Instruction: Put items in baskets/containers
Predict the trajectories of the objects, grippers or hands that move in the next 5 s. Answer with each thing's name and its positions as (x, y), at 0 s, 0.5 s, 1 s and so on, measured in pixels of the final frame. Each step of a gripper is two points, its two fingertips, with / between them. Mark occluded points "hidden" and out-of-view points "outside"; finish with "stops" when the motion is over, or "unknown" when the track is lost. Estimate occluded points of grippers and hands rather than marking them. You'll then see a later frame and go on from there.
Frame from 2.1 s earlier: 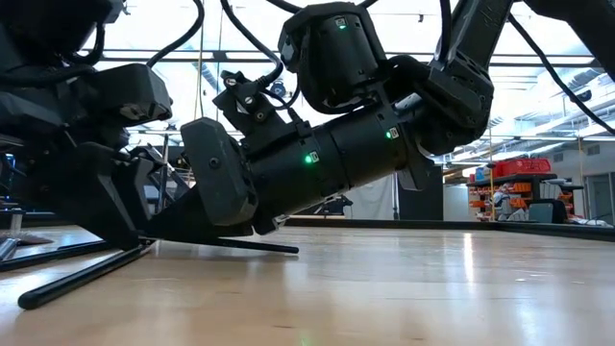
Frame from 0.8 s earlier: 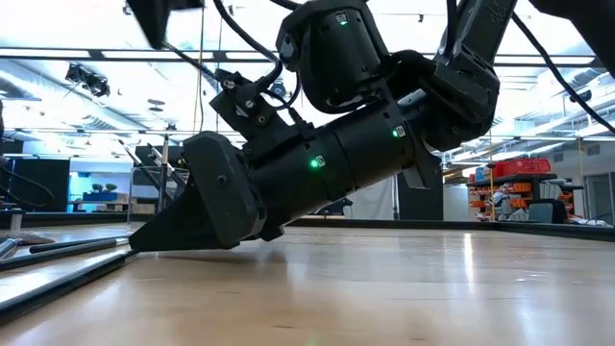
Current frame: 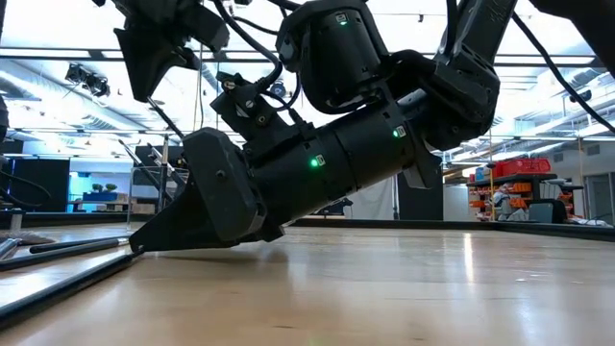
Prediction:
slim black makeup brush: (180, 134) (174, 123) (155, 133) (137, 148) (139, 166) (141, 185) stops
black pointed makeup brush: (67, 284) (67, 284) (66, 284) (63, 285) (66, 288) (69, 290) (69, 290) (69, 290) (69, 290) (243, 308) (465, 328)
thin black detail brush: (91, 243) (91, 243) (91, 243) (91, 243) (91, 243) (91, 243) (91, 243) (96, 243) (108, 241) (255, 240) (336, 238)
black brush with silver ferrule: (69, 252) (69, 252) (69, 252) (69, 252) (69, 252) (69, 252) (69, 252) (81, 251) (111, 250) (377, 246) (496, 244)
large fluffy makeup brush: (17, 244) (17, 244) (17, 244) (17, 244) (17, 244) (17, 244) (17, 244) (24, 245) (40, 246) (95, 244) (105, 213)
robot's left gripper: (140, 101)/(139, 101) (131, 92)/(131, 92) (114, 100)/(114, 100) (98, 116)/(96, 116) (125, 135)/(119, 135) (127, 86)/(117, 81) (107, 92)/(82, 84) (38, 225)/(3, 229) (17, 264)/outside (27, 253)/(19, 253) (65, 241)/(61, 241)
robot's right gripper: (136, 242)/(168, 240) (135, 242)/(167, 241) (130, 245)/(164, 244) (132, 242)/(164, 239) (137, 234)/(168, 233) (109, 211)/(145, 211) (89, 206)/(130, 208) (95, 204)/(134, 208) (102, 194)/(139, 200) (132, 220)/(160, 221) (132, 228)/(158, 227)

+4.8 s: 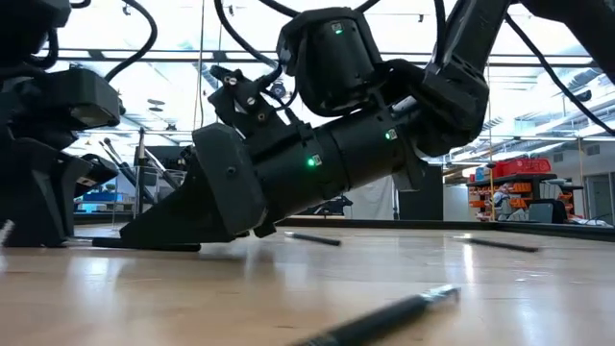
black pointed makeup brush: (377, 322) (598, 336) (520, 328) (563, 329) (565, 329) (573, 329) (578, 330) stops
thin black detail brush: (311, 238) (372, 236) (413, 236) (447, 235) (474, 235) (494, 235) (513, 235) (536, 235) (558, 235) (570, 236) (574, 236)
black brush with silver ferrule: (496, 244) hidden (600, 243) (582, 244) (574, 244) stops
large fluffy makeup brush: (113, 243) (91, 168) (162, 81) (178, 160) (183, 185) stops
robot's left gripper: (61, 247)/(56, 246) (59, 159)/(56, 159) (158, 76)/(156, 76) (158, 134)/(156, 134) (171, 133)/(158, 136) (203, 71)/(197, 72) (224, 68)/(219, 69) stops
robot's right gripper: (129, 230)/(154, 230) (145, 224)/(170, 220) (145, 224)/(170, 221) (146, 232)/(171, 231) (209, 211)/(228, 206) (382, 147)/(395, 138) (483, 202)/(499, 193) (494, 235)/(513, 232) (498, 208)/(515, 201) (533, 226)/(555, 219) (533, 230)/(553, 223)

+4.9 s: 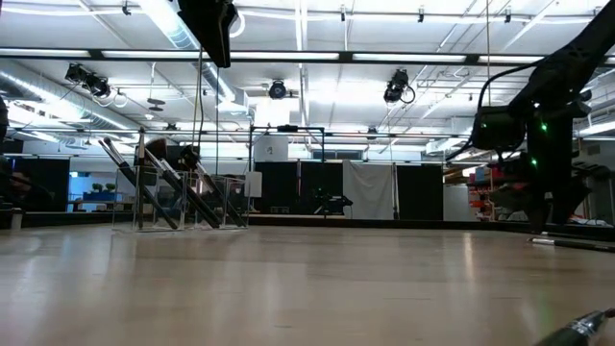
thin black detail brush: (575, 236) (572, 236) (571, 235) (571, 235) (566, 236) (552, 236) (539, 235) (519, 235) (462, 234) (438, 236) (431, 236)
robot's left gripper: (227, 68)/(223, 67) (228, 68)/(223, 67) (226, 68)/(222, 66) (224, 68)/(219, 64) (220, 68)/(215, 63) (221, 68)/(216, 63) (221, 67)/(216, 62) (172, 60)/(169, 62) (94, 154)/(94, 158) (106, 148)/(109, 150) (113, 146)/(117, 145)
robot's right gripper: (533, 231)/(554, 224) (515, 228)/(534, 223) (534, 239)/(553, 231) (532, 241)/(555, 237) (523, 240)/(544, 240) (506, 238)/(519, 238) (509, 237)/(509, 237) (484, 231)/(484, 231) (406, 189)/(406, 189) (423, 208)/(427, 211) (402, 232)/(411, 233)

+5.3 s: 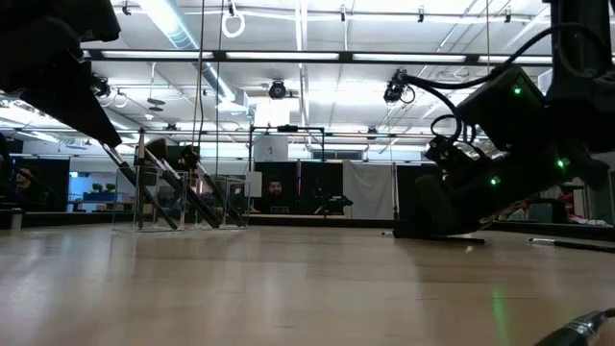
slim black makeup brush: (141, 185) (141, 185) (141, 185) (141, 185) (141, 185) (141, 185) (141, 185) (141, 185) (140, 185) (123, 185) (123, 185)
thin black detail brush: (432, 236) (417, 238) (376, 238) (335, 228) (318, 214) (302, 220) (286, 230) hidden (176, 155) (167, 167) (171, 162)
large fluffy makeup brush: (183, 185) (183, 185) (183, 185) (183, 185) (183, 185) (183, 185) (183, 185) (183, 185) (182, 185) (172, 186) (170, 185)
clear acrylic brush holder: (181, 200) (181, 200) (181, 200) (181, 200) (181, 200) (181, 200) (181, 200) (181, 200) (180, 200) (163, 200) (162, 200)
robot's left gripper: (116, 144)/(119, 144) (126, 137)/(130, 136) (227, 126)/(224, 121) (256, 211)/(253, 220) (270, 207)/(267, 215) (273, 208)/(272, 210) (242, 223)/(242, 223) (174, 73)/(173, 73) (133, 124)/(132, 124) (131, 124)/(130, 125) (135, 116)/(134, 116)
robot's right gripper: (404, 252)/(416, 251) (399, 256)/(400, 256) (344, 243)/(345, 243) (284, 210)/(284, 210) (282, 209)/(283, 209) (279, 202)/(280, 202) (285, 220)/(289, 222) (289, 232)/(297, 233) stops

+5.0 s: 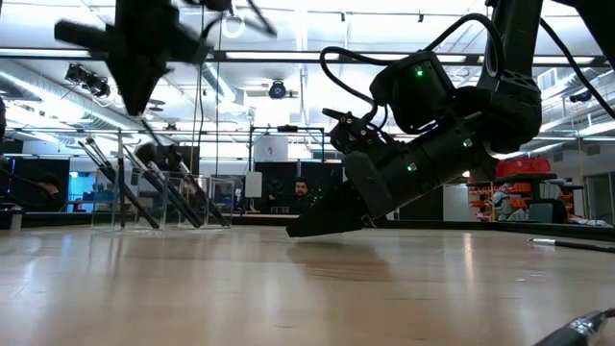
slim black makeup brush: (123, 185) (144, 183) stops
black pointed makeup brush: (578, 330) (578, 330) (578, 330) (578, 330) (578, 330) (578, 330) hidden (204, 316) (216, 272) (221, 253) (195, 224)
thin black detail brush: (171, 162) (165, 141) (155, 143) (148, 152) (147, 164) (146, 177) stops
large fluffy makeup brush: (170, 185) (190, 185) stops
clear acrylic brush holder: (162, 200) (186, 199) stops
robot's left gripper: (135, 116)/(134, 116) (131, 97)/(129, 97) (119, 96)/(118, 96) (135, 118)/(126, 118) (134, 113)/(122, 113) (154, 114)/(146, 116) (174, 113)/(167, 115) (186, 112)/(180, 113) (237, 150)/(236, 146) (261, 193)/(259, 183) (259, 228)/(257, 224)
robot's right gripper: (289, 231)/(296, 232) (289, 231)/(296, 232) (289, 231)/(296, 232) (288, 230)/(295, 231) (365, 86)/(317, 119) (570, 180)/(418, 196) outside/(448, 341) (413, 339)/(405, 336) (315, 264)/(314, 264) (297, 248)/(296, 248) (270, 218)/(270, 218)

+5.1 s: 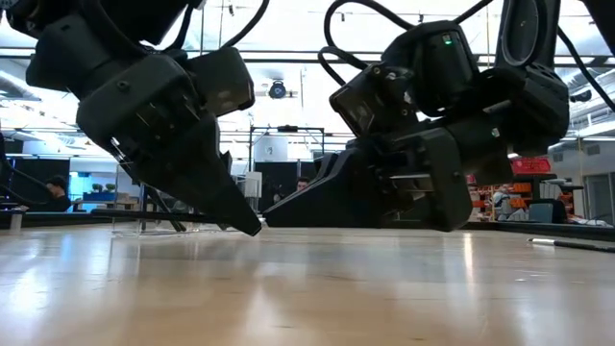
black pointed makeup brush: (190, 218) (191, 220) (184, 208) (142, 144) (157, 112) (171, 80) (171, 77) (177, 91) (211, 108) (236, 144) (251, 165)
robot's left gripper: (258, 229)/(256, 225) (253, 234)/(253, 233) (252, 221)/(251, 221) (205, 94)/(204, 93) (203, 72)/(204, 71) (199, 74)/(200, 74) (199, 70)/(201, 70) (206, 81)/(211, 80) (198, 48)/(211, 49) (199, 8)/(213, 8) (211, 9)/(222, 6)
robot's right gripper: (270, 218)/(270, 218) (270, 219)/(270, 219) (267, 214)/(265, 212) (268, 220)/(269, 217) (254, 29)/(258, 56) (199, 34)/(206, 54) (201, 39)/(205, 54) (202, 48)/(203, 50) (224, 63)/(224, 64) (253, 105)/(253, 105) (248, 129)/(250, 130)

